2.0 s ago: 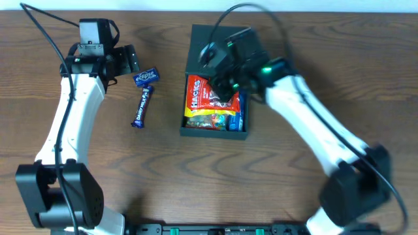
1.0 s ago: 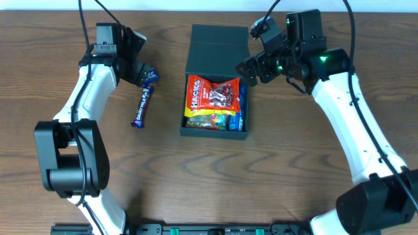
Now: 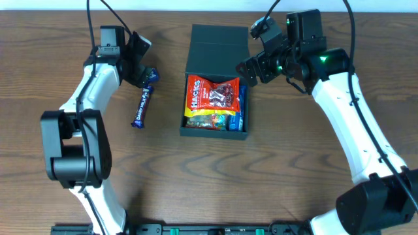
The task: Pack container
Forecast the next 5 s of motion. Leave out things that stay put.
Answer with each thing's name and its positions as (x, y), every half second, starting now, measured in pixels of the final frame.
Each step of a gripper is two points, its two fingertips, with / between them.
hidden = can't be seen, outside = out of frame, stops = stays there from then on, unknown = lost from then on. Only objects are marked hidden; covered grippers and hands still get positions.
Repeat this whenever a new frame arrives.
blue Eclipse gum pack: (146, 77) (146, 77) (146, 77) (146, 77) (144, 70) hidden hidden (195, 67) hidden (183, 92) (180, 98)
left gripper: (143, 87)/(152, 70) (145, 90)/(154, 73) (148, 93)/(156, 76) (144, 86)/(150, 72) (144, 80)/(148, 67) (150, 63)/(154, 49) (170, 64)/(175, 52) (192, 75)/(199, 65) (189, 83)/(194, 73) (185, 97)/(180, 88) (183, 102)/(176, 94)
right gripper: (251, 86)/(237, 68) (251, 85)/(237, 68) (251, 85)/(236, 67) (251, 85)/(236, 67) (252, 83)/(238, 65) (280, 72)/(273, 53) (303, 68)/(299, 49) (318, 69)/(314, 52) (317, 72)/(313, 54) stops

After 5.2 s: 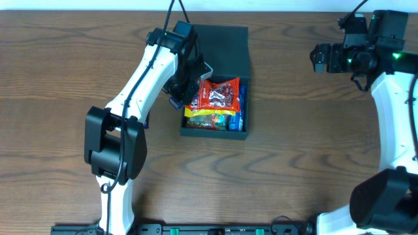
blue Eclipse gum pack: (181, 99) (196, 109) (204, 117) (201, 121) stops
Dairy Milk chocolate bar: (144, 106) hidden hidden hidden (144, 106) (144, 106) (144, 106) (144, 106) (143, 106) (141, 101) (169, 82)
left gripper: (184, 104)/(177, 95) (196, 113)/(192, 103) (203, 121)/(200, 111) (196, 107)/(192, 97) (171, 79)/(163, 73) (143, 82)/(128, 83) (149, 94)/(133, 94) (149, 99)/(136, 99) (148, 102)/(138, 101) (147, 94)/(137, 94) (174, 75)/(164, 74)
right gripper: (316, 72)/(312, 54) (316, 72)/(311, 55) (316, 72)/(311, 55) (316, 74)/(311, 56) (315, 77)/(310, 60) (314, 79)/(309, 63) (314, 82)/(308, 65) (313, 83)/(307, 67) (313, 84)/(307, 69) (315, 83)/(309, 68) (334, 81)/(328, 67)

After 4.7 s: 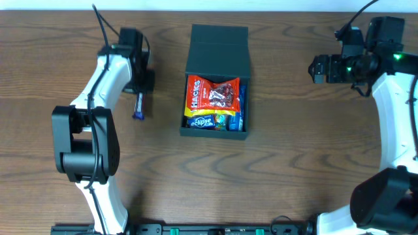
Dairy Milk chocolate bar: (140, 99) (185, 80) (216, 95) (241, 106) (242, 105) (242, 105) (242, 105) (242, 104) (242, 104) (241, 106) hidden
dark green box with hinged lid: (216, 82) (216, 82) (216, 82) (216, 82) (216, 82) (216, 82) (216, 82) (216, 79) (217, 70) (217, 83) (215, 104)
left gripper: (146, 91)/(137, 91) (191, 72)/(180, 71) (227, 83)/(213, 81) (248, 84)/(231, 81) (204, 50)/(191, 46) (165, 40)/(162, 30) (168, 55)/(167, 52) (178, 59)/(177, 55) (184, 49)/(183, 45) (174, 42)/(174, 38) (157, 39)/(157, 34)
right gripper: (315, 82)/(310, 67) (341, 81)/(336, 67) (345, 81)/(341, 68) (351, 81)/(348, 69) (348, 80)/(344, 71) (293, 72)/(290, 67) (260, 73)/(259, 70) (252, 69)/(252, 63) (252, 63)/(251, 55) (259, 66)/(259, 57) (264, 73)/(263, 69)

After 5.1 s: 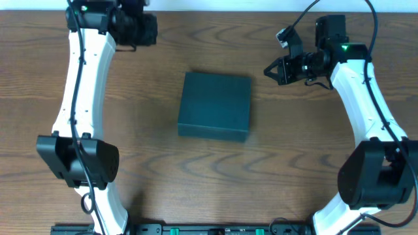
left gripper: (155, 41)/(155, 36) (175, 79)/(173, 75) (195, 116)/(191, 114) (202, 125)/(198, 123) (202, 124)/(198, 123) (190, 116)/(184, 114) (170, 142)/(173, 126) (153, 156)/(159, 129) (140, 150)/(143, 118) (127, 145)/(127, 106) (125, 167)/(116, 133)
right gripper: (265, 74)/(265, 70) (265, 97)/(264, 94) (265, 120)/(263, 117) (239, 153)/(238, 149) (234, 140)/(233, 136) (231, 142)/(230, 138) (245, 164)/(234, 145) (254, 178)/(237, 151) (255, 182)/(237, 155) (255, 187)/(237, 160) (255, 187)/(237, 160)

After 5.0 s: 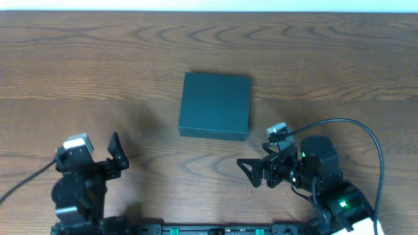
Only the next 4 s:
left gripper: (125, 167)/(116, 133) (135, 172)/(125, 142) stops
right gripper: (255, 187)/(237, 160) (255, 187)/(237, 160) (255, 187)/(237, 160) (261, 190)/(245, 162) (269, 193)/(256, 164) (274, 195)/(262, 165) stops

